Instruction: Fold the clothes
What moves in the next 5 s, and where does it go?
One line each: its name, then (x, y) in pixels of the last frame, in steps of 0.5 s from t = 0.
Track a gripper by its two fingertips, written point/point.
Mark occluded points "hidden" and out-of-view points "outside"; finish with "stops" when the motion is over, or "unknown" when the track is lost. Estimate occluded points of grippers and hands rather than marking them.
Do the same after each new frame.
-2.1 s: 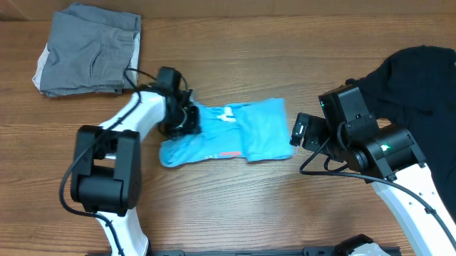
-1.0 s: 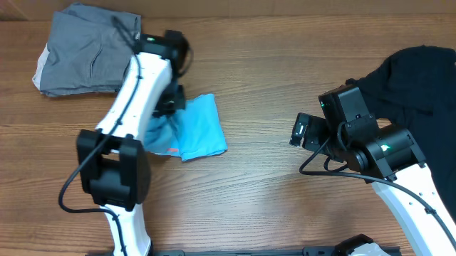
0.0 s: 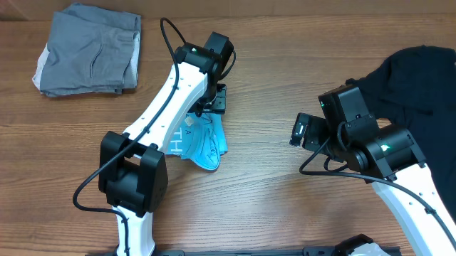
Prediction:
robot's left gripper: (193, 111)/(214, 111) (177, 112)/(194, 108) (193, 115)/(208, 111) (198, 119)/(207, 116) (198, 116)/(206, 114) (218, 110)/(218, 110) (228, 110)/(242, 108) (221, 115)/(244, 115) (174, 114)/(204, 112) (188, 133)/(211, 132) (201, 127)/(216, 126)

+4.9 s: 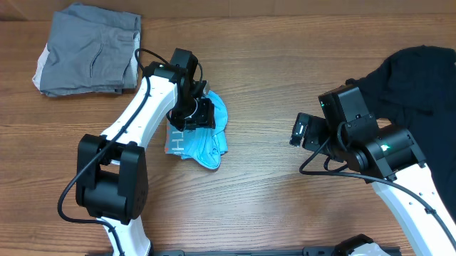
blue printed T-shirt: (197, 127) (197, 128) (197, 128) (197, 128) (197, 128) (200, 128) (206, 127) stops
robot's left gripper: (198, 128)/(214, 127) (223, 128)/(226, 128) (238, 134)/(245, 135) (191, 103)/(220, 100) (190, 110)/(214, 101) (199, 109)/(217, 102) (216, 108)/(228, 104) (214, 104)/(233, 99) (222, 109)/(240, 106) (232, 109)/(234, 109) (245, 126)/(254, 126)

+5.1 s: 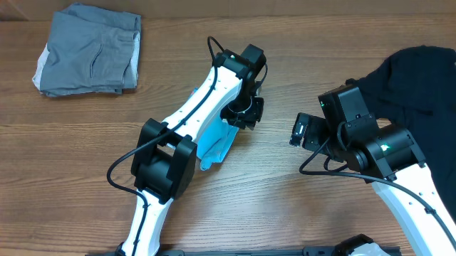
blue printed T-shirt: (207, 127) (207, 127) (207, 127) (207, 127) (209, 127) (212, 127) (213, 127) (214, 128) (214, 129) stops
robot's left gripper: (245, 127)/(252, 127) (228, 116)/(247, 117) (232, 109)/(252, 109) (235, 111)/(254, 111) (243, 113)/(254, 113) (247, 130)/(260, 132) (238, 124)/(268, 129) (204, 121)/(232, 129) (200, 138)/(226, 148) (215, 160)/(228, 165) (227, 162)/(242, 167)

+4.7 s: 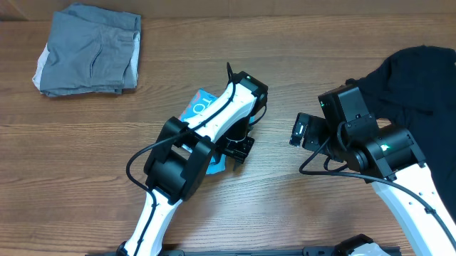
blue printed T-shirt: (214, 130) (217, 133) (216, 133) (216, 133) (216, 133) (216, 133) (217, 134) (225, 137) (229, 138) (209, 89) (170, 58)
robot's left gripper: (219, 164)/(234, 169) (234, 165)/(250, 169) (258, 165)/(279, 171) (210, 126)/(231, 125) (164, 110)/(185, 106) (174, 111)/(199, 108) (184, 118)/(206, 115) (209, 126)/(218, 126) (215, 126)/(216, 126) (194, 78)/(195, 78) (160, 42)/(162, 42)

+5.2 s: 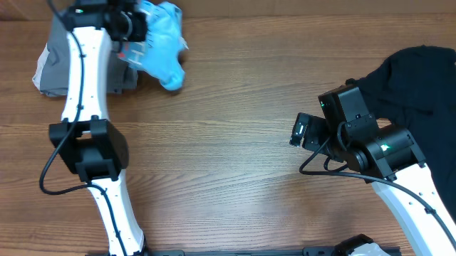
blue printed T-shirt: (153, 43) (110, 38) (95, 48) (83, 55) (78, 55) (75, 55) (76, 55) stops
robot's left gripper: (140, 29)/(141, 29) (93, 27)/(95, 26) (79, 55)/(80, 55) (53, 55)/(56, 54) (41, 62)/(65, 45) (41, 21)/(42, 20) (72, 30)/(72, 30) (48, 39)/(48, 39) (89, 42)/(89, 42) (91, 37)/(92, 37) (82, 24)/(82, 24)

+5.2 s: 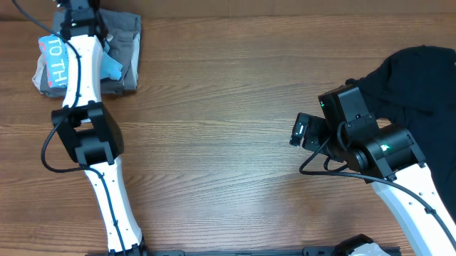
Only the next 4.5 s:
robot's left gripper: (77, 30)/(77, 30) (58, 38)/(58, 38) (70, 29)/(70, 29) (99, 24)/(99, 24) (111, 32)/(112, 32) (85, 3)/outside (85, 47)/(127, 35) (92, 114)/(144, 125) (107, 237)/outside (108, 246)/outside

